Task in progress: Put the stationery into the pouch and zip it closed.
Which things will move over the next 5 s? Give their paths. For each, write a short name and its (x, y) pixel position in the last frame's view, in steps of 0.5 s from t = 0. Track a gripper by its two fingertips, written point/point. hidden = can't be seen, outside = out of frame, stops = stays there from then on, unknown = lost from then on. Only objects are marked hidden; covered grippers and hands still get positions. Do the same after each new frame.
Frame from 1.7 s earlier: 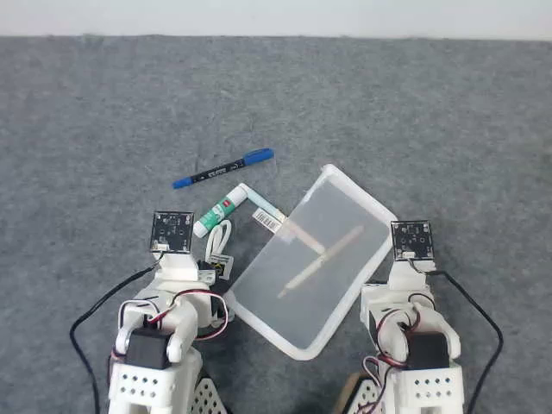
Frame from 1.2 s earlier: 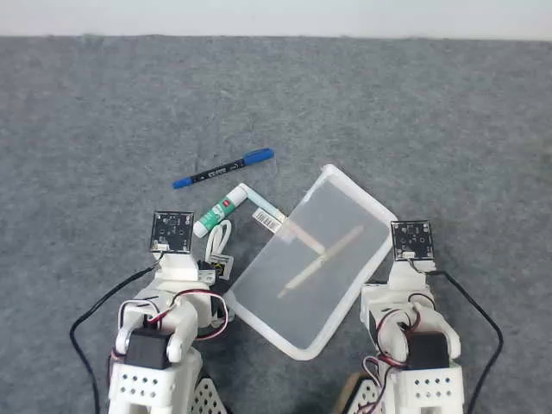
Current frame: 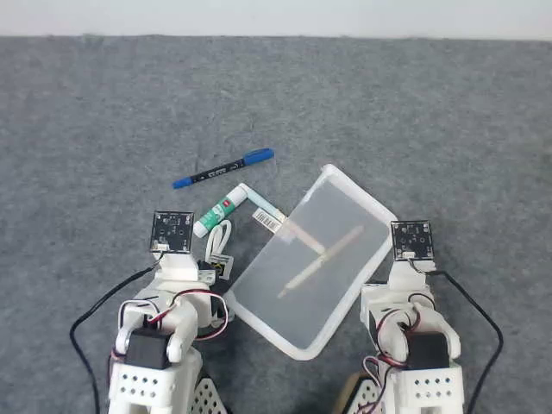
white mesh zipper pouch: (309, 263) (309, 263) (309, 263) (309, 263) (309, 263) (309, 263) (309, 263) (309, 263) (309, 263) (318, 250) (339, 216)
left gripper: (186, 274)/(200, 275) (190, 274)/(204, 275) (199, 276)/(213, 278) (167, 264)/(180, 263) (134, 251)/(147, 248) (113, 243)/(129, 236) (108, 241)/(136, 227) (104, 240)/(142, 221) stops
right gripper: (385, 283)/(398, 283) (385, 283)/(398, 283) (385, 283)/(398, 283) (356, 276)/(372, 275) (328, 269)/(345, 266) (301, 273)/(324, 259) (275, 295)/(314, 254) (254, 314)/(308, 249) (260, 320)/(302, 258) (280, 309)/(317, 253) (314, 273)/(364, 229)

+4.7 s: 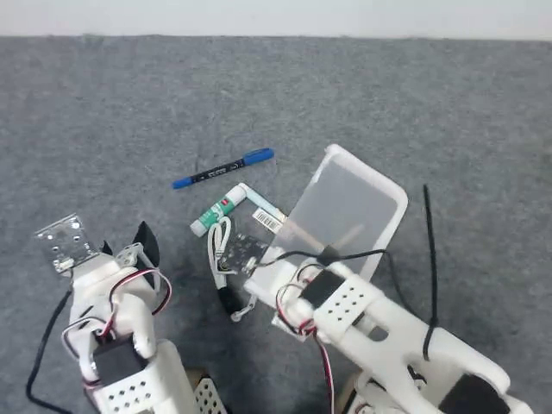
white mesh zipper pouch: (324, 241) (348, 199) (360, 182) (372, 165) (379, 154) (379, 154) (379, 154) (378, 154) (376, 154) (374, 156) (381, 159)
right gripper: (291, 300)/(329, 247) (330, 255)/(387, 216) (342, 239)/(400, 212) (354, 223)/(413, 208) (346, 213)/(405, 209) (310, 214)/(364, 220) (290, 214)/(336, 229) (293, 215)/(330, 233) (299, 220)/(321, 232) (314, 225)/(328, 229) (333, 230)/(347, 230)

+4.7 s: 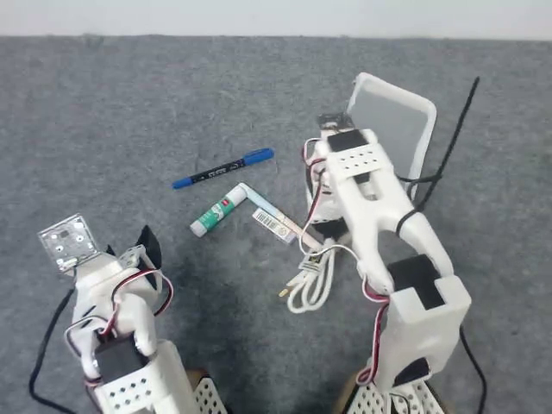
white mesh zipper pouch: (373, 157) (386, 160) (389, 157) (387, 167) (383, 176) (371, 186) (360, 195) (347, 197) (339, 198) (342, 196) (347, 192)
left gripper: (108, 244)/(147, 225) (109, 242)/(148, 227) (135, 211)/(181, 208) (197, 213)/(254, 230) (250, 215)/(314, 249) (264, 215)/(321, 250) (268, 214)/(318, 244) (274, 212)/(293, 224) (270, 216)/(280, 223) (239, 210)/(249, 212) (244, 212)/(275, 228)
right gripper: (323, 227)/(336, 228) (341, 232)/(354, 231) (348, 226)/(361, 224) (347, 221)/(363, 219) (344, 220)/(362, 218) (330, 236)/(346, 232) (317, 248)/(334, 243) (313, 255)/(329, 249) (323, 253)/(338, 246) (338, 237)/(354, 230) (346, 229)/(363, 223)

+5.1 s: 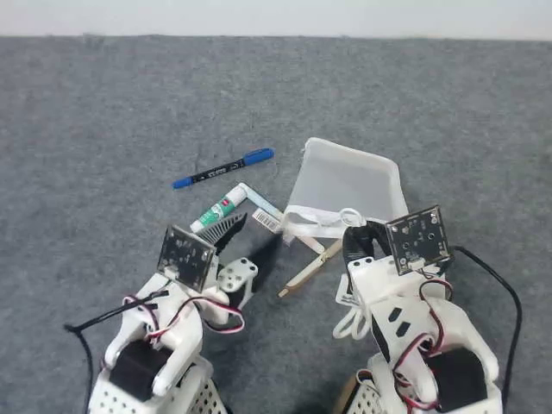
white mesh zipper pouch: (348, 191) (345, 193) (344, 189) (335, 187) (322, 181) (300, 173) (297, 176) (269, 172) (241, 169) (204, 165) (187, 164)
left gripper: (247, 213)/(283, 233) (253, 209)/(295, 227) (264, 209)/(293, 222) (264, 210)/(277, 216) (249, 202)/(258, 204) (229, 191)/(237, 192) (226, 190)/(234, 191) (199, 184)/(207, 184) (171, 178)/(180, 176) (135, 178)/(143, 175) (118, 179)/(126, 176)
right gripper: (348, 228)/(364, 222) (341, 231)/(357, 224) (337, 235)/(353, 228) (336, 236)/(352, 229) (339, 229)/(354, 223) (359, 217)/(375, 212) (369, 216)/(405, 210) (364, 226)/(407, 220) (358, 236)/(408, 231) (347, 240)/(398, 234) (336, 237)/(383, 232)

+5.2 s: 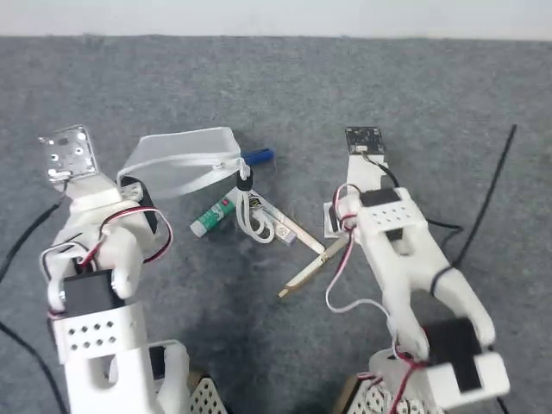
white mesh zipper pouch: (187, 164) (187, 164) (187, 164) (188, 163) (174, 160) (170, 159) (165, 146) (174, 135) (181, 135) stops
beige pen: (321, 261) (322, 262) (330, 272) (336, 278) (336, 279) (336, 280) (337, 255) (335, 209) (301, 157) (250, 107) (217, 87)
left gripper: (118, 179)/(126, 176) (118, 179)/(126, 176) (118, 179)/(126, 176) (120, 177)/(128, 173) (103, 157)/(112, 154) (99, 154)/(108, 151) (92, 142)/(101, 139) (101, 131)/(109, 127) (110, 129)/(118, 126) stops
right gripper: (332, 236)/(378, 231) (334, 236)/(366, 231) (333, 233)/(345, 233) (336, 235)/(348, 235) (337, 237)/(349, 237) (338, 237)/(350, 237) (340, 210)/(353, 209) (338, 162)/(354, 158) (304, 112)/(324, 104) (254, 66)/(276, 56) (217, 47)/(237, 38)

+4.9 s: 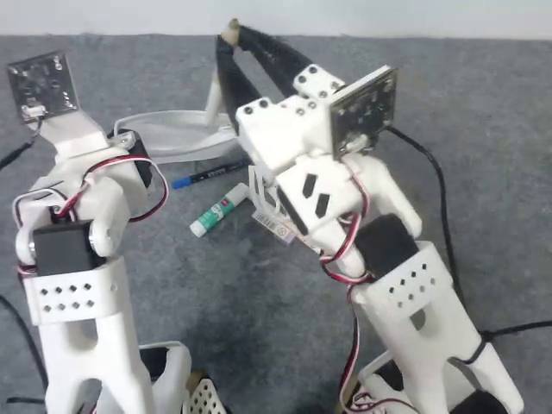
white mesh zipper pouch: (181, 138) (182, 140) (183, 142) (183, 142) (181, 142) (167, 141) (137, 144) (119, 145) stops
beige pen: (220, 79) (207, 116) (203, 134) (199, 141) (198, 141) (185, 143) (157, 148) (141, 151) stops
left gripper: (112, 132)/(121, 129) (113, 132)/(122, 129) (114, 135)/(122, 131) (114, 135)/(122, 131) (112, 134)/(121, 130) (98, 137)/(107, 133) (67, 147)/(76, 142) (48, 154)/(57, 148) stops
right gripper: (220, 38)/(241, 28) (205, 82)/(223, 74) (195, 120)/(215, 105) (191, 151)/(216, 128) (206, 174)/(235, 149) (224, 201)/(257, 172) (242, 221)/(277, 193) (255, 234)/(288, 207) (257, 235)/(286, 210) (263, 235)/(285, 216) (267, 235)/(283, 219)

